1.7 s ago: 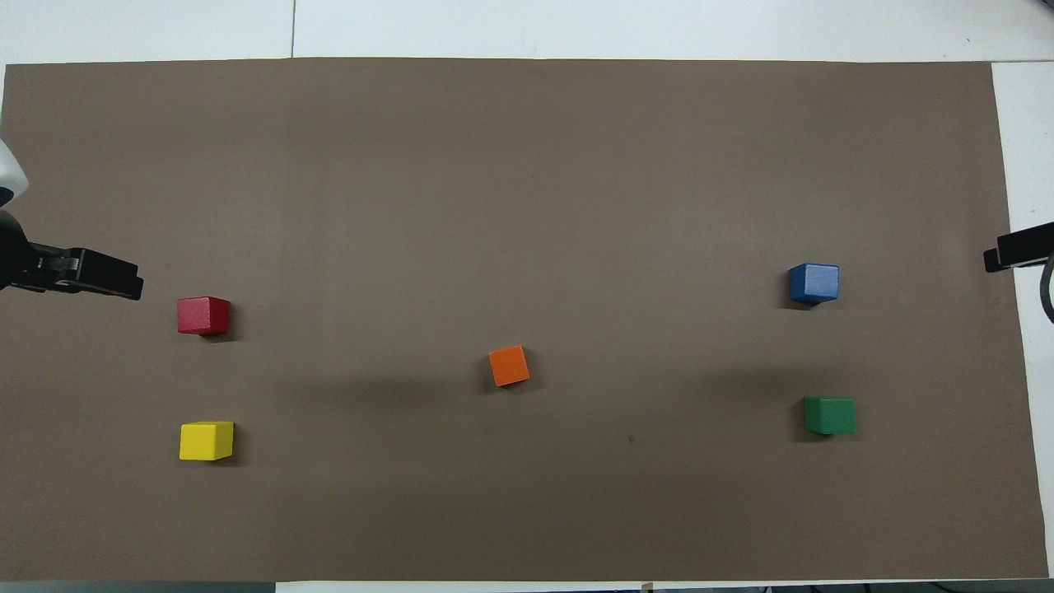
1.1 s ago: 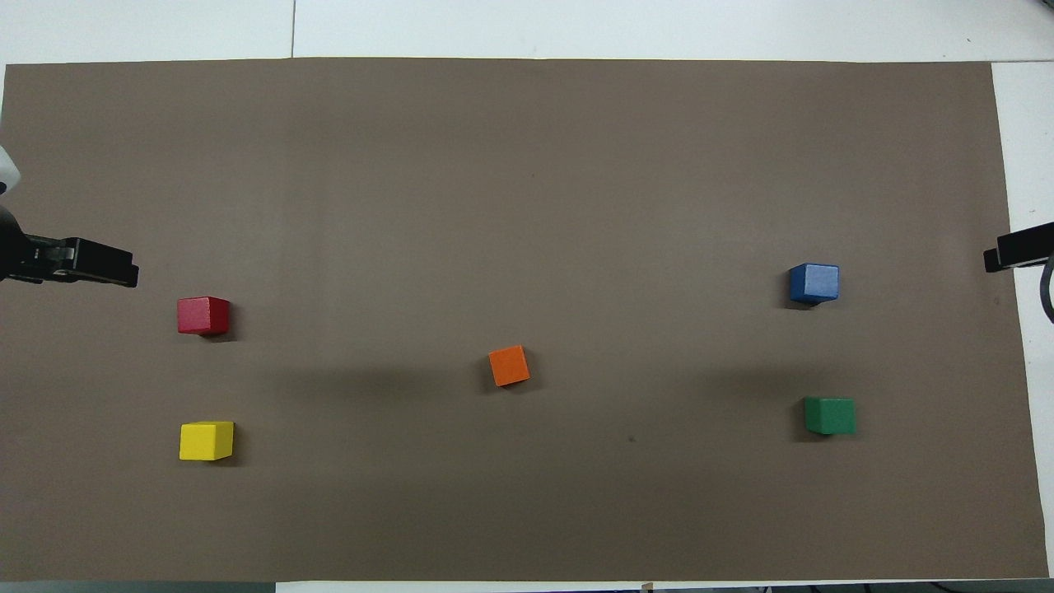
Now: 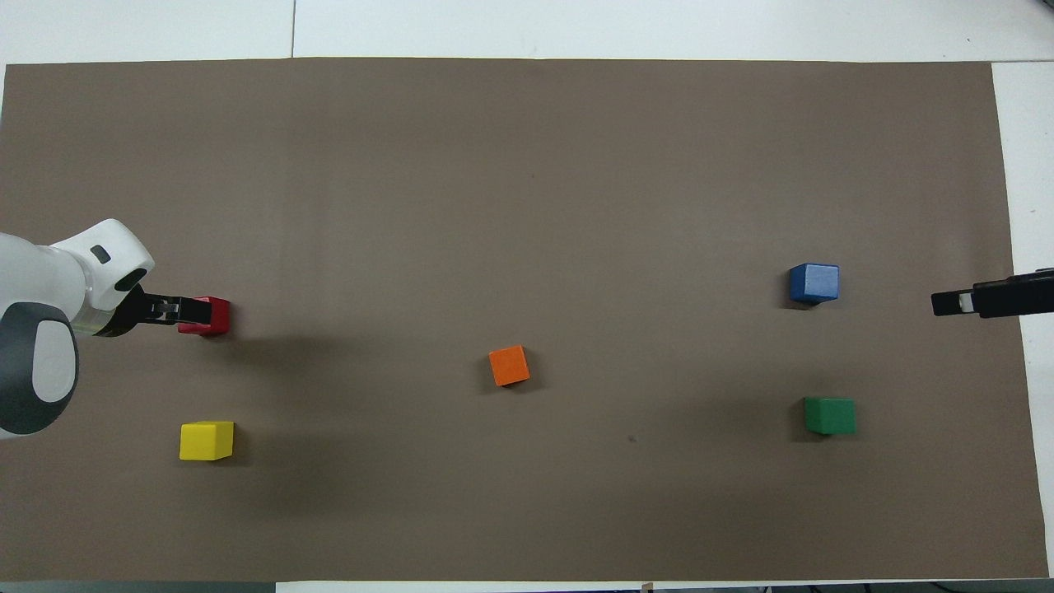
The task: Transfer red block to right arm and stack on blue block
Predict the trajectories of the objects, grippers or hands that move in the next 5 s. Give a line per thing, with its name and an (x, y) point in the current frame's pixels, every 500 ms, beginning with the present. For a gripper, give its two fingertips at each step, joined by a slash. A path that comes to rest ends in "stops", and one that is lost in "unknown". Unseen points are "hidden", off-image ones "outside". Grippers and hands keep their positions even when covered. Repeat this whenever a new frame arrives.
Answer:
red block: (203, 316) (203, 316) (203, 316) (201, 314) (186, 300) (183, 287) (236, 277) (311, 272) (370, 282) (395, 280) (408, 273)
robot's left gripper: (203, 314)/(138, 312) (222, 315)/(161, 313) (226, 321)/(167, 320) (216, 319)/(182, 318) (201, 302)/(166, 305) (192, 278)/(156, 297) (250, 253)/(226, 295) (317, 240)/(308, 292) (383, 254)/(379, 309) (402, 251)/(398, 310) (411, 239)/(408, 299)
robot's right gripper: (975, 294)/(935, 304) (881, 315)/(878, 325) (808, 324)/(832, 335) (713, 342)/(758, 345) (667, 357)/(727, 347) (590, 340)/(653, 330) (547, 315)/(610, 311) (517, 308)/(574, 306) (466, 290)/(516, 290) (411, 288)/(459, 285) (396, 285)/(448, 271)

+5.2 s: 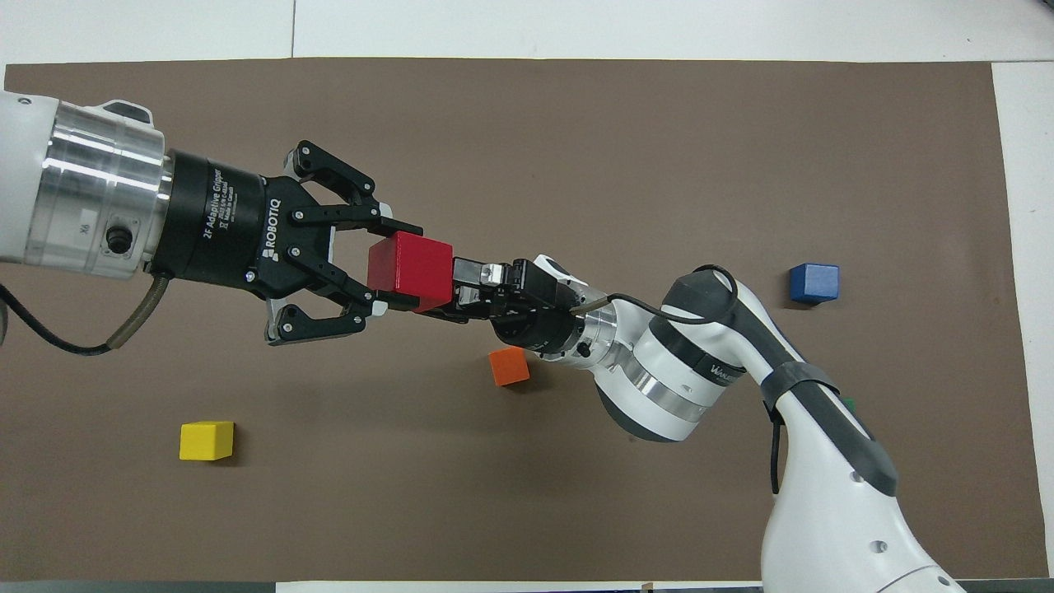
red block: (410, 272) (411, 273) (409, 271) (408, 270) (408, 270) (408, 270) (410, 267) (421, 258) (473, 227) (549, 214) (635, 234)
robot's left gripper: (414, 238)/(412, 298) (416, 240)/(414, 300) (413, 238)/(410, 298) (412, 238)/(410, 298) (413, 237)/(409, 298) (413, 237)/(410, 298) (413, 232)/(410, 302) (404, 212)/(398, 319) (383, 209)/(379, 319) (343, 214)/(340, 324) (302, 241)/(267, 334)
robot's right gripper: (389, 282)/(442, 265) (395, 284)/(448, 265) (408, 284)/(466, 266) (391, 283)/(437, 268) (391, 281)/(423, 268) (391, 280)/(424, 268) (392, 279)/(425, 266) (397, 273)/(430, 261) (462, 230)/(496, 214) (529, 218)/(558, 193) (615, 250)/(633, 221)

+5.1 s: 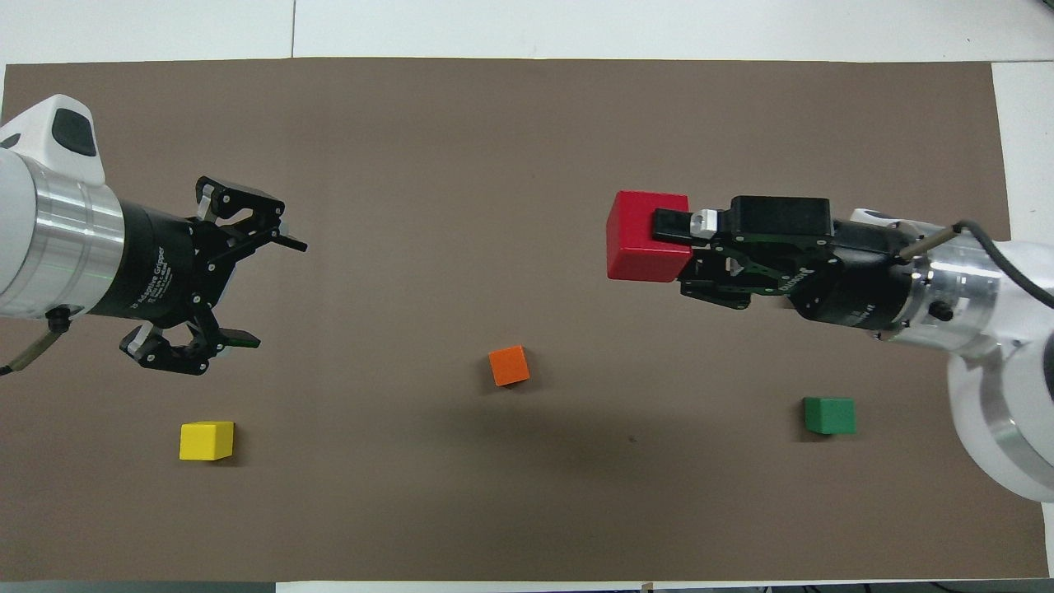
red block: (649, 237) (710, 284) (790, 324) (869, 339) (918, 333) (924, 325) (901, 311) (877, 296) (855, 281) (837, 276) (833, 275)
robot's left gripper: (295, 247)/(252, 335) (197, 272)/(121, 320) (169, 305)/(85, 317) (164, 293)/(79, 306) (143, 270)/(52, 281) (147, 265)/(57, 276) (169, 267)/(79, 274) (170, 273)/(81, 280) (177, 278)/(89, 284) (181, 281)/(93, 287) (194, 282)/(107, 287)
robot's right gripper: (636, 256)/(653, 226) (708, 300)/(704, 280) (800, 332)/(773, 323) (892, 345)/(848, 343) (961, 341)/(906, 343) (943, 328)/(892, 329) (914, 312)/(869, 314) (893, 296)/(853, 300) (873, 278)/(835, 282) (849, 274)/(813, 278) (850, 274)/(813, 277)

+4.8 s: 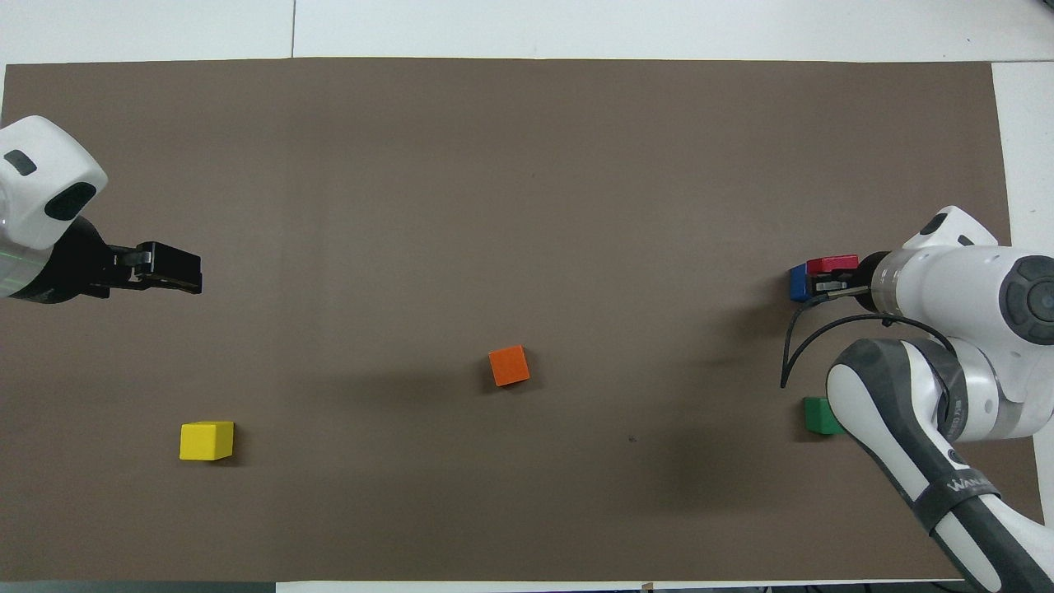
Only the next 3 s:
robot's left gripper: (192, 282)/(105, 287) (194, 282)/(107, 287) (194, 282)/(107, 287) (194, 283)/(107, 289) (194, 285)/(108, 290) (178, 285)/(89, 291) (171, 286)/(80, 293)
robot's right gripper: (850, 273)/(813, 277) (849, 274)/(813, 277) (851, 274)/(811, 277) (869, 268)/(806, 274) (950, 233)/(872, 242) (1039, 264)/(946, 273) outside/(971, 281)

